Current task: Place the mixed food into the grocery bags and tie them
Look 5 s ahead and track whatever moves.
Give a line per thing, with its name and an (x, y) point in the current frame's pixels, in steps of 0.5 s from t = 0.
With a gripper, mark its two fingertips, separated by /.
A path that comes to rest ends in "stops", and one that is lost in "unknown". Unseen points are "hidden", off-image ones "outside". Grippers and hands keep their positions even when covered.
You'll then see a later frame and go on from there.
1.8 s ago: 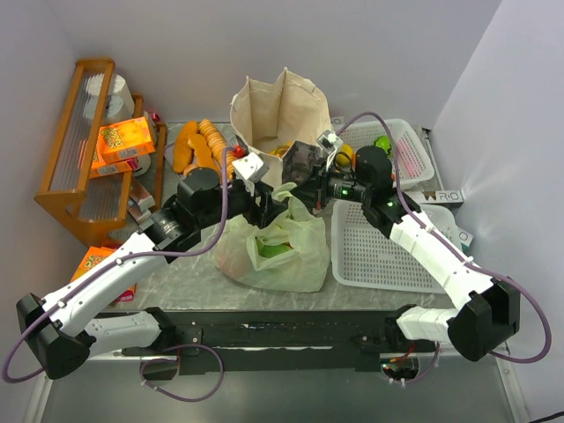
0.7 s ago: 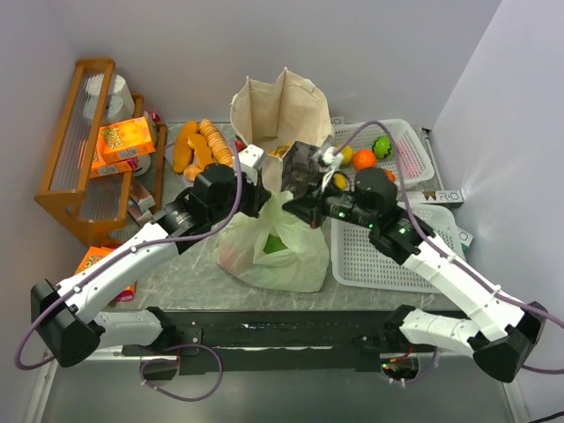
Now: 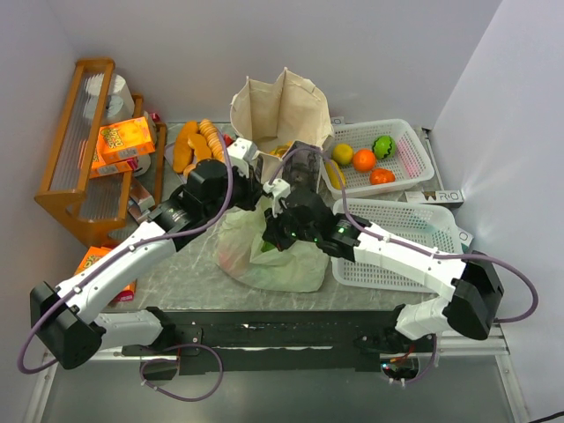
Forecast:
light green plastic bag of food: (272, 249) (271, 247) (270, 243) (274, 239) stops
robot's left gripper: (265, 188)/(265, 188) (257, 197)/(257, 197) (256, 209)/(256, 209) (261, 219)/(261, 219) (287, 253)/(287, 253) (265, 234)/(265, 234) (260, 218)/(261, 218) (245, 196)/(273, 210) (259, 173)/(283, 181) (272, 194)/(287, 200) (284, 213)/(284, 213)
robot's right gripper: (263, 237)/(263, 237) (284, 228)/(284, 228) (285, 209)/(285, 209) (287, 192)/(287, 192) (276, 193)/(276, 193) (271, 197)/(271, 197) (279, 193)/(279, 193) (276, 188)/(276, 188) (275, 189)/(275, 189) (275, 189)/(275, 189) (275, 195)/(275, 195)

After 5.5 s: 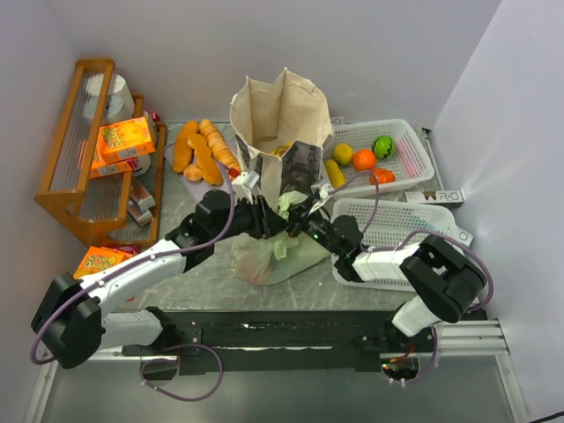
light green plastic bag of food: (279, 246) (278, 245) (279, 243) (279, 243) (279, 243) (279, 242) (278, 237) (277, 233) (274, 234) (273, 239) (274, 242)
robot's left gripper: (282, 221)/(290, 223) (241, 191)/(263, 197) (259, 195)/(274, 202) (275, 199)/(282, 207) (281, 208)/(282, 210) (276, 202)/(281, 212) (257, 178)/(270, 182) (262, 192)/(272, 192) (256, 218)/(267, 218) (239, 207)/(253, 208) (249, 204)/(257, 205)
robot's right gripper: (270, 208)/(270, 208) (266, 215)/(266, 215) (270, 210)/(270, 210) (271, 212)/(271, 212) (270, 214)/(270, 214) (271, 213)/(271, 213) (271, 198)/(271, 198) (270, 184)/(270, 184) (259, 187)/(259, 187) (258, 207)/(258, 207) (255, 213)/(255, 213)

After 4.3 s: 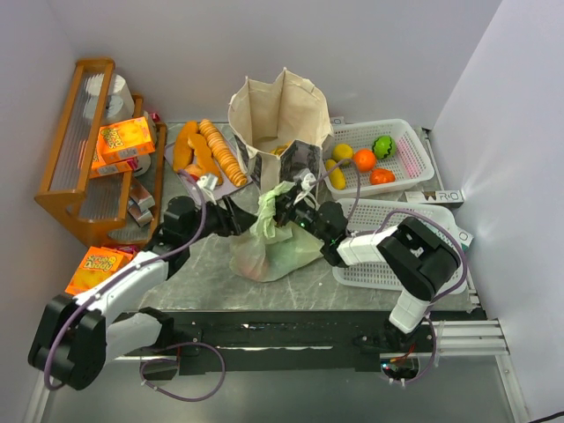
robot's left gripper: (244, 218)/(258, 218) (244, 205)/(255, 207) (252, 205)/(258, 205) (262, 206)/(265, 206) (264, 206)/(264, 206) (263, 205)/(263, 205) (263, 205)/(263, 205) (262, 204)/(262, 204) (262, 204)/(262, 204) (258, 199)/(258, 199) (255, 200)/(255, 200)
robot's right gripper: (258, 199)/(258, 199) (256, 210)/(256, 210) (255, 212)/(255, 212) (254, 212)/(254, 212) (257, 217)/(263, 209) (266, 224)/(273, 214) (265, 240)/(272, 229) (259, 240)/(268, 231) (254, 238)/(262, 231) (267, 231)/(267, 231) (291, 244)/(291, 244)

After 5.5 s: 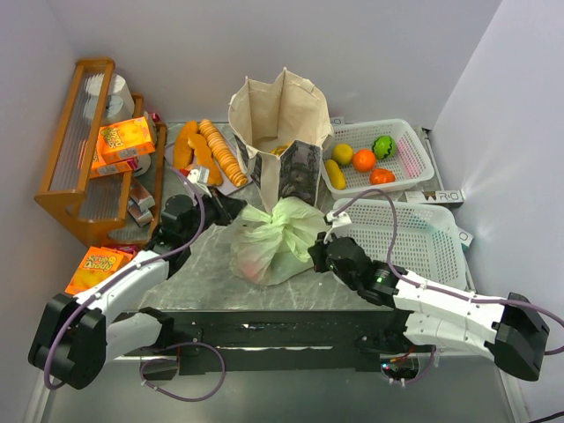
light green plastic bag of food: (278, 241) (278, 241) (277, 241) (276, 241) (274, 241) (274, 241) (276, 241) (278, 246) (280, 259) (282, 256) (286, 250)
robot's left gripper: (244, 201)/(244, 201) (239, 208)/(239, 208) (244, 209)/(244, 209) (245, 211)/(245, 211) (232, 206)/(251, 206) (247, 214)/(263, 212) (261, 211)/(266, 210) (259, 207)/(259, 207) (259, 210)/(259, 210) (254, 209)/(254, 209) (224, 212)/(224, 212)
robot's right gripper: (309, 249)/(309, 249) (307, 251)/(309, 251) (295, 255)/(315, 248) (292, 258)/(306, 250) (299, 253)/(299, 253) (298, 251)/(298, 251) (298, 251)/(298, 251) (312, 240)/(312, 240) (306, 248)/(312, 245) (310, 247)/(310, 247) (338, 230)/(338, 230)

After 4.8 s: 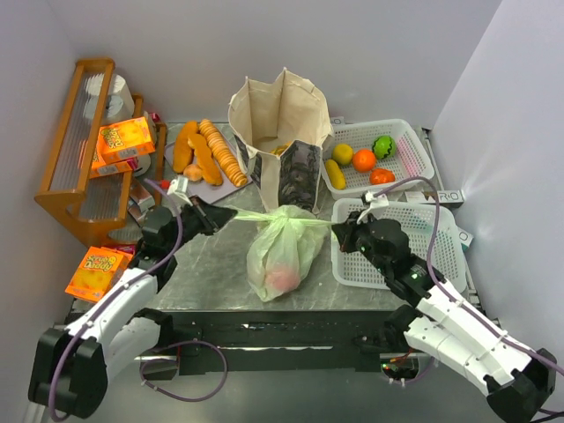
light green plastic bag of food: (285, 250) (288, 250) (291, 250) (294, 249) (292, 252) (290, 255) (295, 234) (297, 126) (281, 101) (272, 121) (273, 125)
robot's left gripper: (233, 209)/(233, 209) (213, 219)/(213, 219) (208, 229)/(208, 229) (166, 206)/(185, 191) (191, 172)/(220, 171) (191, 180)/(220, 180) (189, 181)/(218, 181) (182, 178)/(212, 178) stops
robot's right gripper: (336, 226)/(336, 226) (348, 228)/(348, 228) (350, 236)/(350, 236) (365, 211)/(386, 215) (302, 208)/(327, 200) (282, 239)/(304, 229) (298, 233)/(298, 233) (337, 98)/(337, 98) (278, 85)/(278, 85) (282, 107)/(282, 107) (275, 131)/(283, 127)

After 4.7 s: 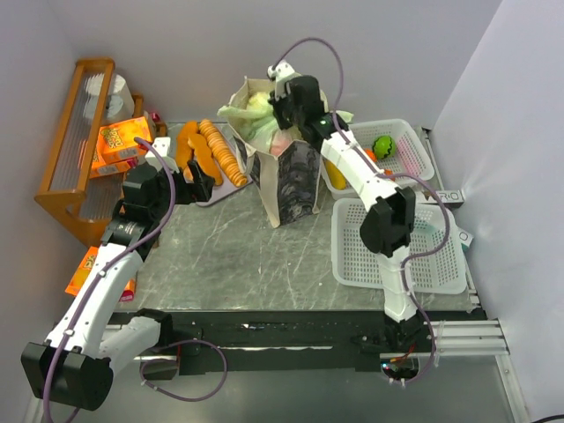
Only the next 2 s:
robot's left gripper: (184, 179)/(213, 179) (184, 179)/(213, 179) (168, 173)/(195, 167) (148, 162)/(179, 159) (143, 166)/(174, 162)
robot's right gripper: (275, 114)/(275, 114) (267, 130)/(290, 117) (295, 106)/(321, 98) (370, 163)/(403, 162) (373, 179)/(405, 180)

